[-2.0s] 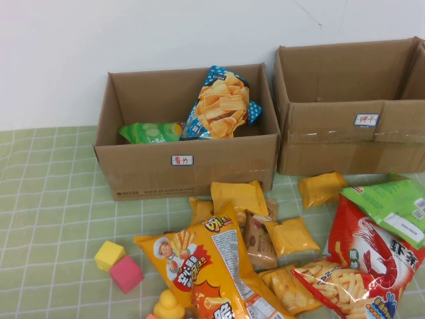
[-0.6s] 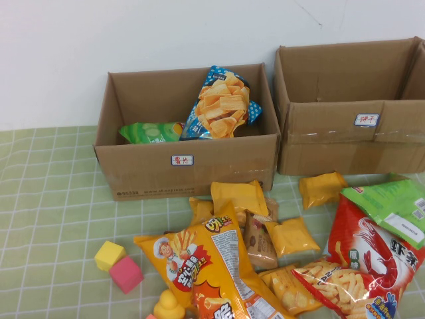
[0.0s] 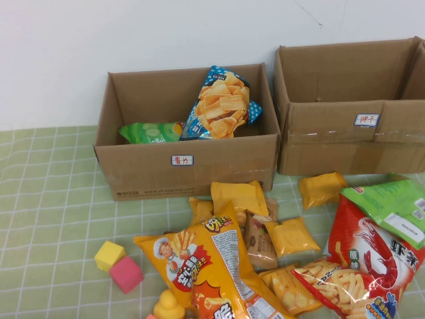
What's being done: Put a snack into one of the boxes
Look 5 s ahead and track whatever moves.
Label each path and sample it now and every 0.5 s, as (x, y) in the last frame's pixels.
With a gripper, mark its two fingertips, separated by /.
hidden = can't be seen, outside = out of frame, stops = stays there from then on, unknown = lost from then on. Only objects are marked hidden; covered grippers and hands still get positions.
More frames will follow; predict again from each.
large orange chip bag: (214, 278) (214, 278) (214, 278) (214, 278) (214, 278) (214, 278) (214, 278) (216, 278) (226, 277) (236, 276) (254, 264)
robot's left gripper: outside outside outside outside outside (81, 274)/(81, 274) (119, 249)/(137, 241) (143, 258)/(165, 242) (185, 265)/(208, 252) (206, 265)/(215, 259) (230, 245)/(231, 244)

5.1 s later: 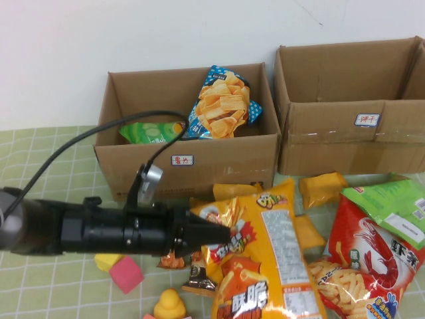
large orange chip bag: (258, 261) (272, 178) (204, 57) (176, 70) (126, 69) (122, 78) (156, 102) stops
robot's left gripper: (233, 238)/(234, 237) (244, 144)/(245, 143) outside (144, 48)/(162, 26) (113, 9)/(116, 7) (129, 39)/(129, 39) (156, 43)/(175, 31) (117, 15)/(118, 16) (43, 77)/(43, 77) outside outside
robot's right gripper: outside outside outside outside outside outside outside outside outside outside (404, 243)/(404, 243)

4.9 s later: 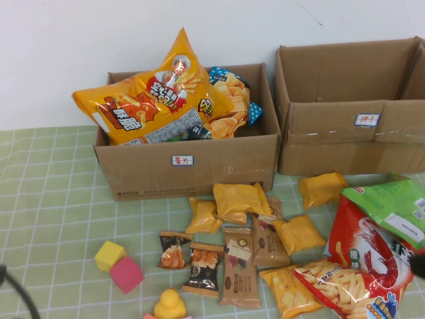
small yellow snack packet: (298, 235) (298, 235) (298, 235) (298, 234) (295, 230) (295, 230) (295, 231) (293, 228) (301, 191) (316, 94) (334, 81)
robot's left gripper: outside (2, 285)/(2, 285) (4, 278)/(4, 278) (2, 272)/(2, 272) stops
robot's right gripper: (416, 266)/(416, 266) (323, 201)/(334, 194) (284, 224)/(309, 208) (285, 246)/(309, 231) (286, 236)/(301, 227) (279, 213)/(296, 205) (277, 238)/(307, 224) (285, 234)/(300, 227) (294, 201)/(309, 195) (308, 100)/(325, 91) (323, 70)/(344, 66)

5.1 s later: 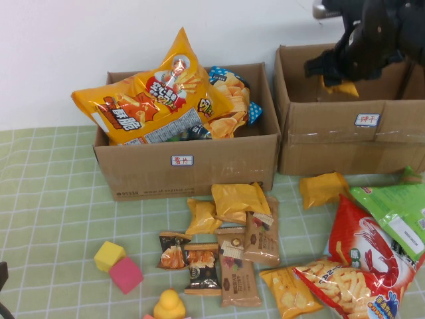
small yellow snack packet: (337, 83) (338, 76) (347, 76) hidden hidden hidden hidden hidden hidden hidden hidden
green snack bag: (400, 213) (400, 213) (400, 213) (400, 213) (400, 213) (400, 213) (400, 213) (404, 214) (413, 213) stops
robot's right gripper: (326, 80)/(347, 77) (326, 73)/(348, 70) (333, 72)/(357, 68) (329, 103)/(352, 97) (326, 51)/(326, 50) (361, 96)/(361, 96) (339, 176)/(339, 176) (349, 203)/(349, 203) (307, 190)/(334, 182) (294, 178)/(326, 174) (300, 186)/(331, 180)

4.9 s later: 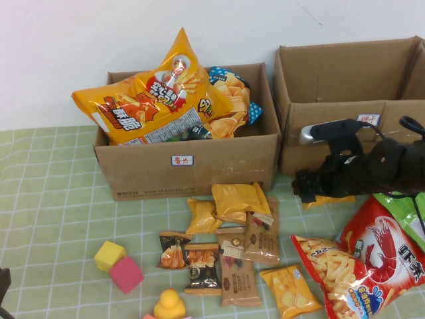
small yellow snack packet: (325, 190) (330, 187) (345, 134) (361, 81) (376, 28) hidden hidden hidden hidden hidden hidden
robot's right gripper: (296, 188)/(328, 182) (304, 192)/(335, 186) (308, 200)/(326, 196) (302, 178)/(317, 176) (369, 23)/(387, 28) (324, 29)/(352, 41) (292, 68)/(292, 68) outside outside outside outside

